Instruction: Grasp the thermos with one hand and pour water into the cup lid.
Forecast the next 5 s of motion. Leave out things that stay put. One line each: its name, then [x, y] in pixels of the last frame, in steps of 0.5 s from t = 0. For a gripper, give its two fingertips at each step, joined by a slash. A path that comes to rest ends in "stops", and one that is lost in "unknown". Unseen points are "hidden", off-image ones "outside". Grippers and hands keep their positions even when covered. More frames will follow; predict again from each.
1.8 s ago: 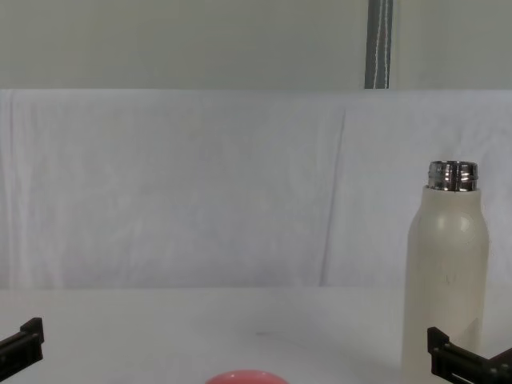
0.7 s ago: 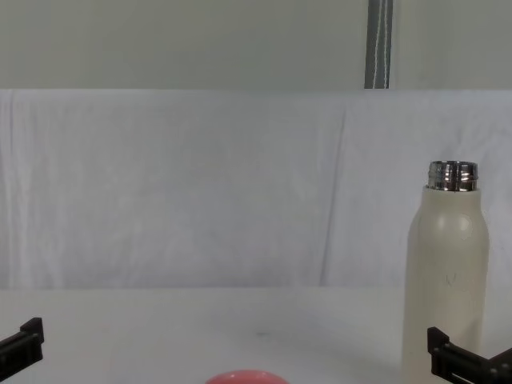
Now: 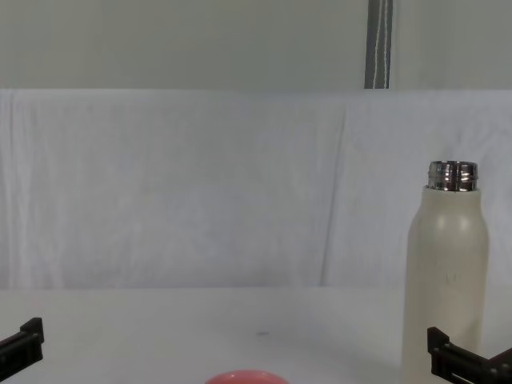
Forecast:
robot's right gripper: [430, 328]/outside [430, 328]/outside [430, 328]/outside [429, 328]/outside [433, 327]/outside [436, 309]/[510, 307] [427, 299]/[499, 294] [419, 298]/[489, 293] [414, 307]/[483, 302] [415, 306]/[481, 304] [405, 298]/[470, 296]

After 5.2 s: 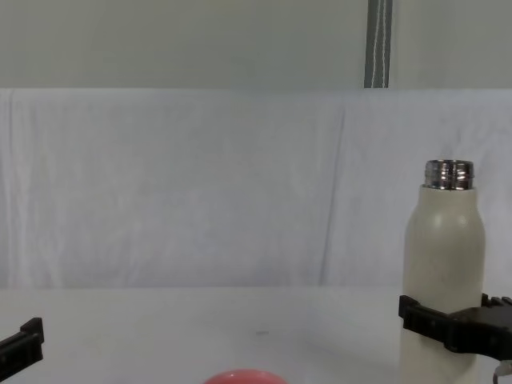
cream thermos bottle: [442, 290] [434, 290] [435, 290] [435, 290] [435, 290] [438, 264] [458, 240] [455, 240] [436, 254] [420, 265] [408, 285]
robot's right gripper: [400, 297]/[465, 295] [390, 294]/[454, 291] [391, 295]/[455, 292] [393, 294]/[454, 292] [392, 294]/[453, 291] [393, 272]/[455, 264] [417, 255]/[481, 229] [420, 268]/[480, 216] [404, 295]/[459, 229] [398, 310]/[449, 236] [401, 328]/[443, 247]

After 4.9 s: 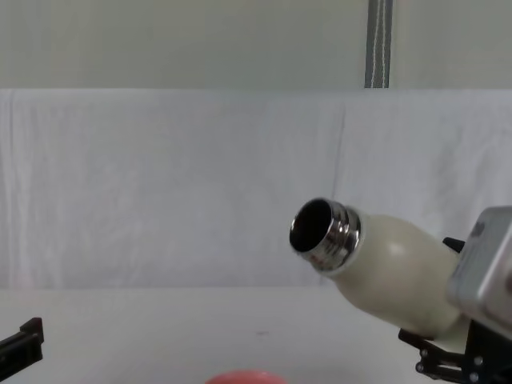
cream thermos bottle: [408, 282] [407, 296] [404, 305] [400, 299] [392, 299] [384, 309] [381, 314] [381, 316] [383, 317] stops
robot's right gripper: [400, 325]/[444, 244] [409, 342]/[445, 260] [402, 344]/[435, 260] [396, 339]/[429, 256] [388, 333]/[416, 249] [381, 341]/[404, 255] [379, 345]/[398, 259] [380, 344]/[397, 259] [380, 344]/[398, 260] [384, 350]/[402, 265] [385, 351]/[402, 266]

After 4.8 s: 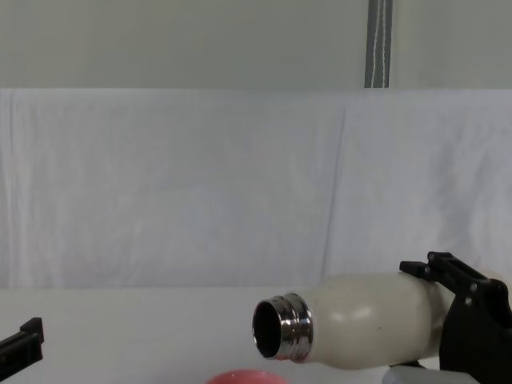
cream thermos bottle: [385, 320] [384, 321] [384, 321] [384, 320] [383, 318] [382, 318] [378, 304] [411, 277] [445, 257] [469, 253] [476, 266]
robot's right gripper: [385, 350]/[402, 266] [385, 351]/[402, 267] [385, 351]/[401, 266] [386, 349]/[401, 264] [384, 347]/[399, 263] [382, 352]/[398, 267] [375, 344]/[403, 260] [382, 313]/[431, 244] [409, 281]/[471, 242] [425, 268]/[489, 248] [432, 272]/[497, 258]

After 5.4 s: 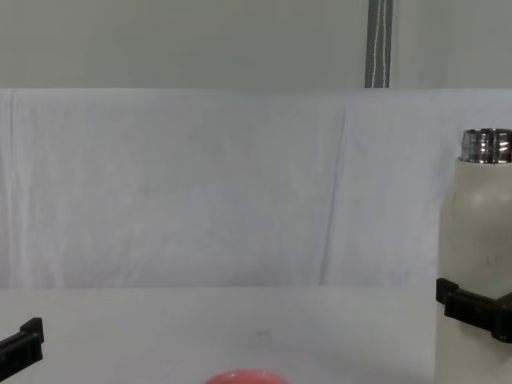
cream thermos bottle: [482, 276] [470, 276] [452, 276] [439, 281] [432, 282] [429, 286] [427, 288] stops
robot's right gripper: [438, 279]/[503, 271] [428, 277]/[492, 272] [409, 277]/[470, 272] [398, 280]/[458, 275] [391, 281]/[451, 277] [389, 285]/[448, 280] [387, 288]/[446, 283] [386, 289]/[448, 283] [386, 289]/[448, 283] [386, 288]/[448, 283] [387, 296]/[449, 290]

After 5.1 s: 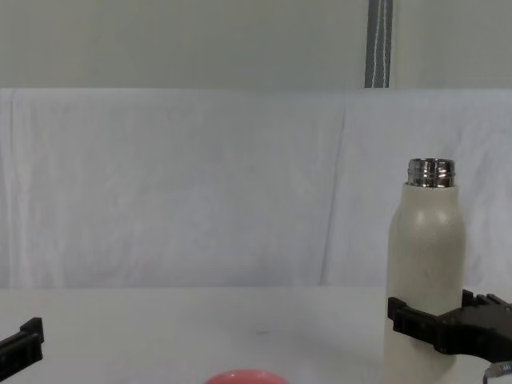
robot's right gripper: [388, 297]/[450, 292] [398, 306]/[460, 299] [420, 303]/[485, 296] [437, 285]/[507, 276] [418, 292]/[491, 279] [395, 297]/[469, 282] [401, 300]/[474, 289] stops

